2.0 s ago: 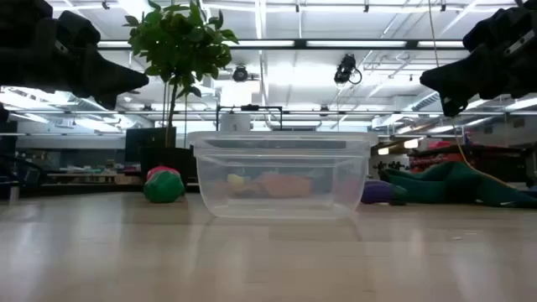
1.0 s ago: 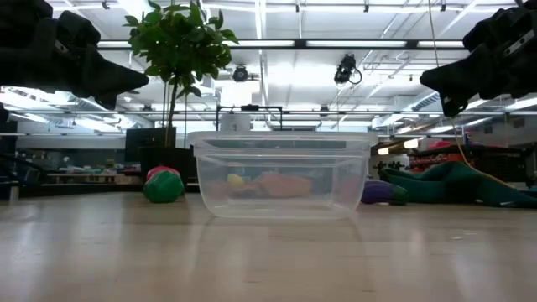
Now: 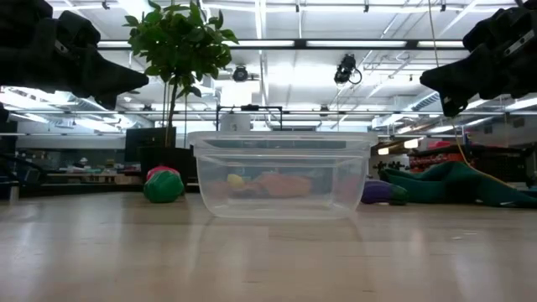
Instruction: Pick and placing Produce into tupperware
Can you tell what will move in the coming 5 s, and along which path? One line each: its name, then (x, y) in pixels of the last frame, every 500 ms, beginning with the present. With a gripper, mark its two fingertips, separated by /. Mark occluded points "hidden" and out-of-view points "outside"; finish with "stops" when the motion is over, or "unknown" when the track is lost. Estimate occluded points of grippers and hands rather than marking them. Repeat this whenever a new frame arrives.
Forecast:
robot's left gripper: (148, 82)/(147, 80) (148, 82)/(147, 80) (148, 79)/(147, 78) (148, 81)/(147, 79) (148, 81)/(147, 80) (148, 82)/(147, 81) (150, 68)/(149, 68) (150, 39)/(149, 38) (152, 53)/(152, 52) (173, 5)/(173, 4) outside
robot's right gripper: (420, 83)/(420, 83) (420, 83)/(420, 83) (420, 83)/(420, 83) (420, 83)/(420, 83) (420, 83)/(420, 83) (420, 83)/(420, 83) (419, 80)/(419, 80) (412, 45)/(412, 45) (408, 39)/(408, 39) (401, 10)/(401, 10) outside

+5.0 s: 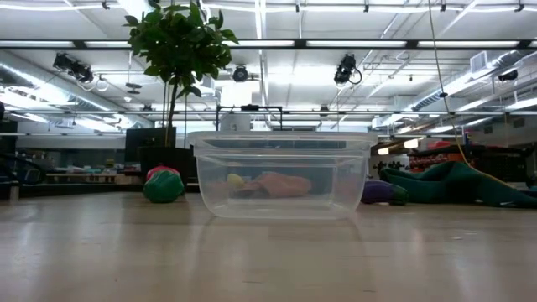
robot's left gripper: outside (226, 4)/(226, 2) (225, 16)/(226, 15) (225, 18)/(225, 17) (209, 31)/(209, 29) (191, 50)/(192, 49) (173, 79)/(174, 78) (154, 131)/(156, 131) (168, 131)/(173, 128) (162, 142)/(170, 139) (156, 154)/(164, 152)
robot's right gripper: outside (442, 28)/(442, 28) (451, 45)/(451, 45) (463, 62)/(463, 62) (435, 81)/(435, 81) (435, 82)/(435, 82) (435, 82)/(435, 82) (431, 80)/(431, 80) (382, 42)/(380, 46) (379, 66)/(376, 72) (379, 65)/(376, 71)

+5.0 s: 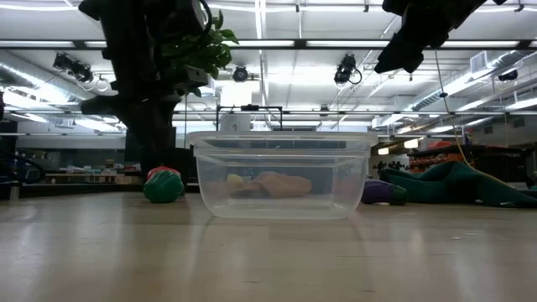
green bell pepper: (164, 187) (164, 187) (164, 187) (164, 187) (164, 187) (164, 187) (165, 187) (166, 187) (190, 170) (232, 122) (278, 80)
robot's left gripper: (156, 154)/(164, 152) (157, 154)/(167, 152) (145, 157)/(182, 149) (137, 170)/(178, 166) (143, 184)/(184, 182) (149, 190)/(189, 189) (152, 193)/(186, 192) (156, 193)/(186, 192) (181, 177)/(209, 173) (223, 132)/(247, 123) (266, 96)/(289, 79)
robot's right gripper: (379, 65)/(376, 71) (379, 65)/(376, 71) (379, 65)/(377, 71) (379, 65)/(377, 71) (378, 64)/(376, 71) (377, 63)/(376, 70) (377, 63)/(375, 70) (377, 63)/(375, 70) (377, 63)/(376, 70) (381, 67)/(379, 73) (406, 47)/(403, 55)

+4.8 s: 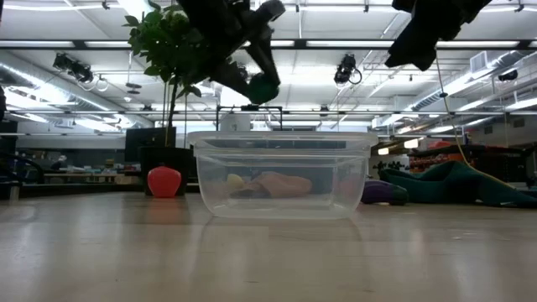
green bell pepper: (262, 88) (302, 67) (325, 81) (315, 123) (287, 154) (296, 168) (306, 182) stops
robot's left gripper: (257, 99)/(279, 85) (297, 80)/(320, 58) (319, 95)/(346, 72) (306, 131)/(334, 122) (280, 154)/(307, 153) (277, 156)/(307, 152) (276, 157)/(309, 151) (275, 104)/(305, 89) (232, 86)/(256, 73) (186, 91)/(205, 86) (148, 120)/(172, 119)
robot's right gripper: (389, 57)/(387, 64) (432, 36)/(428, 45) (447, 24)/(442, 35) (437, 11)/(433, 24) (448, 11)/(442, 25) (453, 15)/(448, 29) (454, 14)/(448, 29) (448, 16)/(443, 30) (439, 21)/(435, 33) (414, 24)/(410, 34) (398, 27)/(394, 35)

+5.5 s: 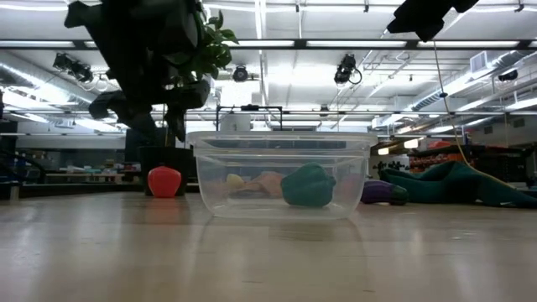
robot's left gripper: (163, 141)/(184, 140) (151, 150)/(177, 150) (137, 165)/(178, 163) (146, 176)/(188, 174) (144, 181)/(187, 181) (145, 181)/(185, 181) (145, 181)/(185, 181) (147, 180)/(184, 181) (148, 180)/(182, 181) stops
robot's right gripper: (394, 22)/(389, 30) (392, 21)/(388, 29) (392, 21)/(388, 29) (392, 21)/(388, 30) (392, 22)/(388, 30) (388, 27)/(385, 33) (389, 33)/(387, 39) stops

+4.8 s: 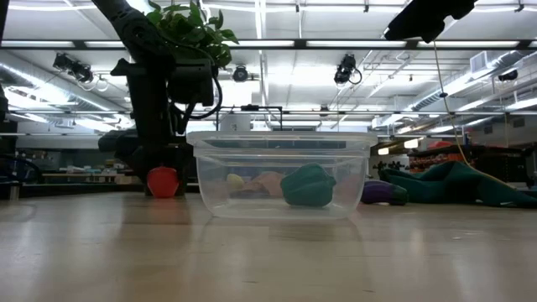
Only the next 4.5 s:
red apple: (163, 182) (164, 182) (166, 182) (167, 182) (167, 182) (168, 182) (169, 182) (173, 178) (196, 143) (243, 76)
robot's left gripper: (147, 181)/(181, 182) (148, 194)/(179, 196) (154, 194)/(176, 195) (150, 192)/(181, 194) (152, 181)/(187, 183) (155, 180)/(184, 183) (156, 180)/(184, 182) (161, 177)/(190, 177) (186, 146)/(215, 137) (236, 86)/(261, 68)

